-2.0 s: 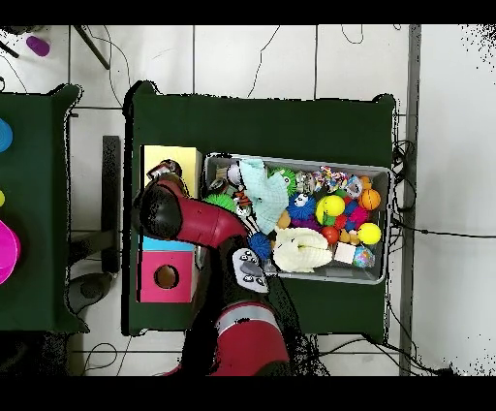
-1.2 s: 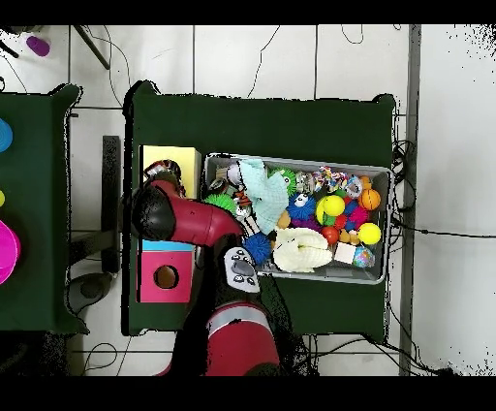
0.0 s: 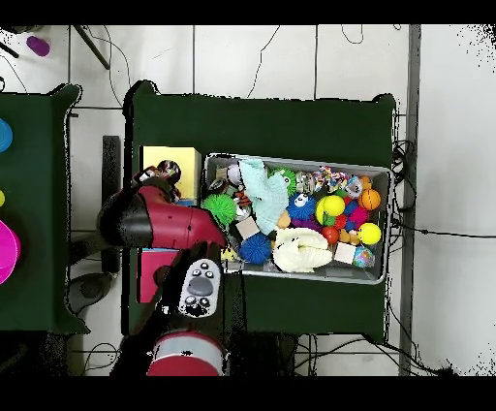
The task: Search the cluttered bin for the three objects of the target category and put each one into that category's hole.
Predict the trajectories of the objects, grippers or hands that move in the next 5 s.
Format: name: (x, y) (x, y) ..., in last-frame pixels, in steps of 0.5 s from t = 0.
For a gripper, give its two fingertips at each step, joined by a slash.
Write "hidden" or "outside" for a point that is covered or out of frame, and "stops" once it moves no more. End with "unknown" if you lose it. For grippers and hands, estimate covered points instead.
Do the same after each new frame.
gripper: (167, 169)/(174, 175) (163, 186)/(171, 193) (167, 200)/(179, 210) (173, 199)/(186, 207) (183, 192)/(198, 198) (236, 177)/(251, 183) (278, 190)/(292, 196) (270, 195)/(284, 200) (267, 188)/(281, 193) (276, 187)/(290, 193) (271, 182)/(285, 188)

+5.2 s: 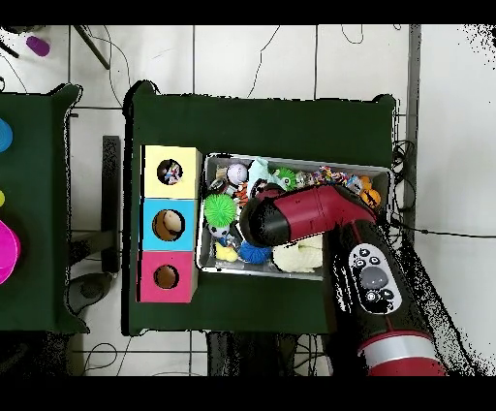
gripper: (271, 182)/(286, 188) (272, 178)/(286, 181) (288, 177)/(303, 179) (299, 168)/(314, 171) (298, 165)/(313, 166) (297, 172)/(312, 173) (308, 178)/(323, 178) (312, 177)/(326, 177) (308, 176)/(323, 176) (308, 172)/(323, 171) (328, 166)/(344, 166)

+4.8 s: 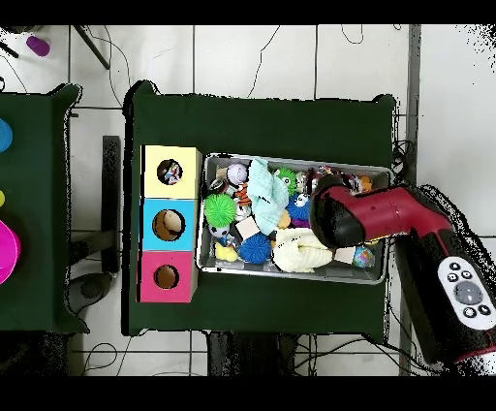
gripper: (318, 168)/(334, 167) (338, 167)/(355, 165) (324, 172)/(340, 169) (300, 180)/(315, 176) (304, 190)/(318, 186) (325, 191)/(340, 189) (326, 188)/(341, 186) (314, 184)/(329, 181) (310, 188)/(324, 184) (321, 190)/(335, 188) (330, 189)/(344, 187)

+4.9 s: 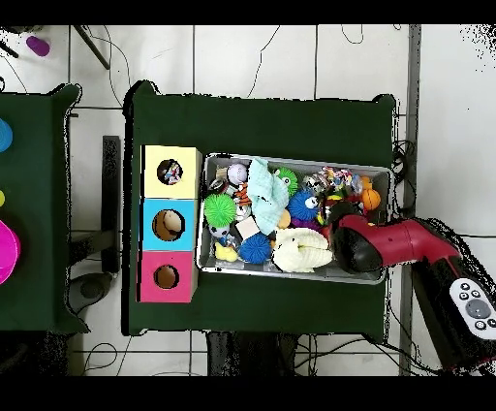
multicolored dotted fabric bow: (339, 180) (338, 180) (337, 180) (340, 178) (344, 177) (342, 171) (339, 157) (334, 144) (326, 145) (299, 161) (259, 174)
gripper: (328, 190)/(342, 188) (331, 188)/(345, 186) (333, 186)/(347, 184) (344, 179)/(346, 178) (348, 174)/(348, 174) (344, 171)/(344, 171) (346, 160)/(346, 160) (343, 147)/(343, 147) (336, 149)/(336, 149) (303, 173)/(303, 173) (264, 183)/(264, 183)

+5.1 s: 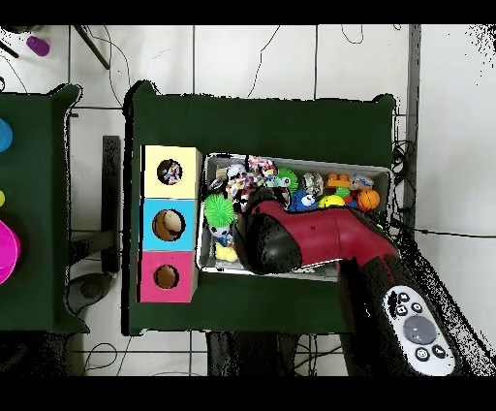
multicolored dotted fabric bow: (251, 177) (236, 178) (218, 181) (194, 186) (183, 187) (192, 193) (198, 196) (198, 187) (197, 177) (190, 171) (180, 166)
gripper: (260, 182)/(260, 182) (243, 184)/(243, 184) (221, 188)/(221, 188) (197, 197)/(197, 197) (190, 198)/(190, 198) (199, 201)/(199, 201) (206, 204)/(206, 204) (205, 196)/(205, 196) (205, 186)/(205, 186) (200, 179)/(200, 179) (187, 176)/(187, 176)

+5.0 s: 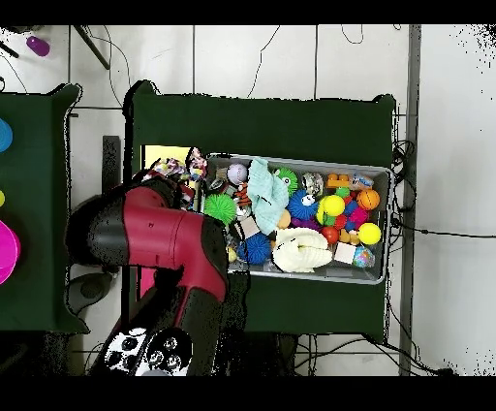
multicolored dotted fabric bow: (180, 166) (167, 165) (168, 162) (170, 167) (168, 179) (165, 184) (158, 188) (162, 172) (177, 152) (192, 137) (190, 135)
gripper: (187, 176)/(187, 176) (174, 176)/(174, 176) (174, 172)/(174, 172) (177, 177)/(177, 177) (175, 192)/(175, 192) (170, 196)/(170, 196) (160, 198)/(160, 198) (164, 183)/(164, 183) (184, 157)/(184, 157) (197, 144)/(197, 144) (190, 146)/(190, 146)

